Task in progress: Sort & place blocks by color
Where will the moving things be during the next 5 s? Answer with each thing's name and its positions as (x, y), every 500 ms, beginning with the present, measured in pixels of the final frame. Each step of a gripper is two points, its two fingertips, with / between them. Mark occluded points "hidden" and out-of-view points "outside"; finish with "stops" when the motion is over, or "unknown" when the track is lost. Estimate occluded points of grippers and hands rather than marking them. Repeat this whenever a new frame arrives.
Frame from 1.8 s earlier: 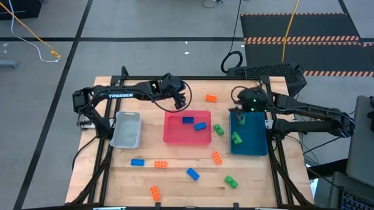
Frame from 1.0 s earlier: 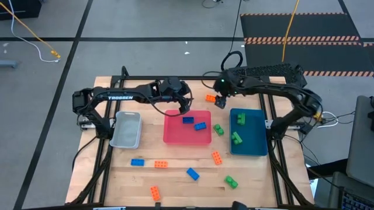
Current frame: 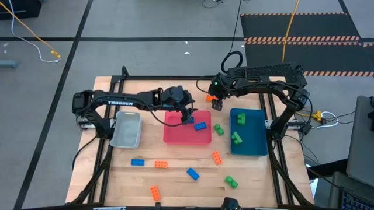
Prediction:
orange block: (211, 99) (211, 99) (210, 95) (212, 91) (210, 93) (206, 97) (204, 99) (203, 99) (203, 99) hidden hidden
robot's left gripper: (195, 101)/(197, 109) (195, 102)/(197, 110) (196, 102)/(198, 110) (201, 91)/(204, 99) (200, 90)/(204, 100) (202, 91)/(207, 106) (204, 95)/(207, 107) (204, 96)/(206, 103) (178, 85)/(181, 90) (141, 100)/(145, 104) (126, 120)/(133, 124)
robot's right gripper: (211, 101)/(213, 93) (210, 102)/(212, 95) (213, 99)/(214, 95) (211, 90)/(212, 85) (208, 95)/(209, 89) (206, 100)/(206, 94) (204, 102)/(204, 97) (204, 102)/(204, 97) (204, 103)/(206, 89) (205, 97)/(209, 84) (205, 95)/(209, 82)

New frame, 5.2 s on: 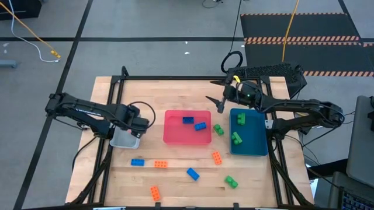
robot's left gripper: (124, 121)/(134, 128) (148, 128)/(155, 138) (157, 145)/(159, 156) (159, 160)/(158, 171) (161, 156)/(161, 167) (162, 157)/(163, 168) (160, 157)/(160, 168) (158, 158)/(158, 165) (154, 143)/(155, 149) (129, 120)/(132, 124) (124, 126)/(129, 131)
robot's right gripper: (205, 95)/(210, 82) (214, 105)/(217, 92) (224, 114)/(226, 101) (223, 115)/(225, 102) (222, 112)/(224, 99) (222, 112)/(224, 99) (221, 111)/(223, 97) (221, 109)/(224, 95) stops

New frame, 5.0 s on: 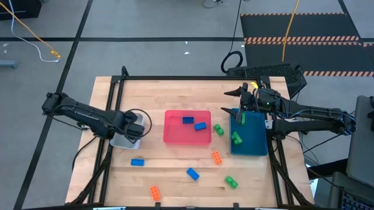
blue block: (137, 162) (137, 162) (137, 162) hidden hidden hidden hidden hidden hidden (181, 127) (181, 127)
robot's left gripper: (124, 126)/(129, 131) (127, 126)/(136, 136) (148, 139)/(150, 149) (141, 156)/(141, 165) (141, 158)/(141, 167) (143, 157)/(143, 162) (170, 140)/(169, 145) (181, 120)/(181, 127) (192, 114)/(191, 121) (199, 94)/(200, 100) (200, 85)/(200, 91)
robot's right gripper: (221, 107)/(224, 94) (221, 107)/(224, 94) (221, 108)/(224, 94) (221, 107)/(224, 94) (221, 107)/(224, 94) (221, 107)/(224, 93) (221, 106)/(224, 92) (221, 106)/(224, 92) (214, 106)/(218, 92) (217, 106)/(223, 95) (218, 116)/(222, 104)

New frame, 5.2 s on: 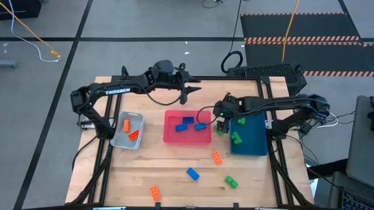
green block: (219, 130) hidden hidden hidden (219, 127) hidden (219, 127) hidden hidden (235, 117) (249, 126)
robot's left gripper: (200, 82)/(201, 88) (173, 78)/(175, 85) (160, 80)/(162, 87) stops
robot's right gripper: (217, 122)/(221, 110) (215, 132)/(220, 121) (216, 134)/(221, 123) (218, 132)/(222, 123) (222, 123)/(223, 121) (219, 124)/(221, 120) (216, 129)/(220, 121) (216, 129)/(218, 122) (219, 125)/(220, 121) (233, 118)/(236, 115) (248, 124)/(253, 120)

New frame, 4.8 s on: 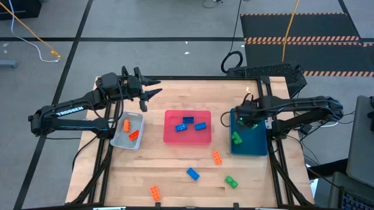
orange block: (217, 158) (217, 158) (217, 158) (217, 158) (217, 158) (217, 158) (217, 158) (217, 158) (217, 159) (208, 149) (188, 123)
robot's left gripper: (161, 82)/(162, 89) (161, 82)/(162, 89) (161, 82)/(162, 88) (161, 82)/(162, 89) (161, 83)/(162, 89) (161, 83)/(163, 90) (161, 85)/(163, 92) (161, 88)/(162, 94) (161, 88)/(162, 94) (161, 88)/(162, 95) (164, 103)/(162, 110)
robot's right gripper: (249, 122)/(253, 119) (249, 126)/(255, 120) (236, 129)/(241, 122) (223, 130)/(226, 123) (217, 147)/(218, 140) (218, 156)/(223, 149) (210, 157)/(218, 152) (212, 161)/(220, 155) (215, 159)/(219, 155) (205, 157)/(208, 153) (188, 116)/(190, 110)

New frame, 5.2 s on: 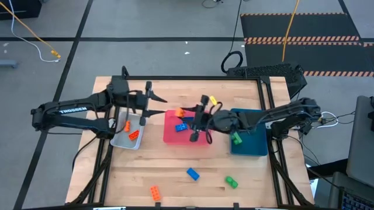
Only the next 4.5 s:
orange block: (180, 113) (173, 107) (173, 107) (173, 106) (173, 104) (173, 102) (156, 95) (140, 92) (131, 98) hidden
robot's left gripper: (167, 103)/(166, 112) (175, 101)/(172, 117) (179, 102)/(177, 116) (178, 105)/(177, 113) (178, 104)/(177, 111) (176, 100)/(176, 107) (158, 92)/(159, 98) (139, 89)/(143, 93) (127, 103)/(132, 106) (127, 119)/(130, 123)
robot's right gripper: (179, 114)/(181, 108) (172, 111)/(173, 104) (172, 111)/(173, 105) (171, 112)/(173, 104) (170, 110)/(173, 101) (170, 112)/(172, 103) (177, 112)/(179, 104) (186, 116)/(188, 109) (195, 107)/(198, 101) (196, 105)/(200, 99)

